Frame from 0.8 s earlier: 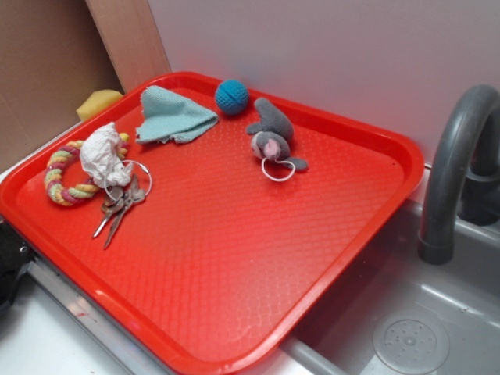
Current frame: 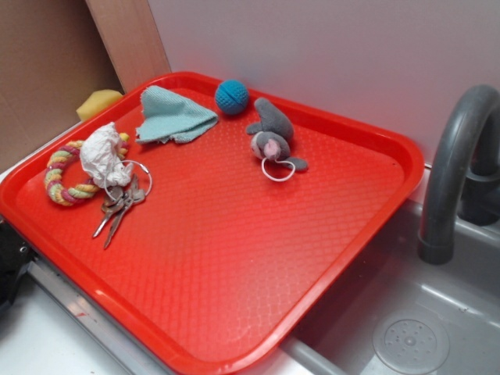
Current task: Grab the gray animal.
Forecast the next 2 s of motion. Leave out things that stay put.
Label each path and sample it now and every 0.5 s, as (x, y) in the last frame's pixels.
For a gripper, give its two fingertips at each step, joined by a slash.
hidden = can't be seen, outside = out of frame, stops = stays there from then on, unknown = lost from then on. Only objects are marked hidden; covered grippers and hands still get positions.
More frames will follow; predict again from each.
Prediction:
gray plush animal: (273, 137) (273, 137) (273, 137) (272, 138) (255, 144)
robot's right gripper: outside (94, 66)/(131, 67) (209, 102)/(243, 96) (253, 138)/(284, 138) (263, 156)/(287, 163)

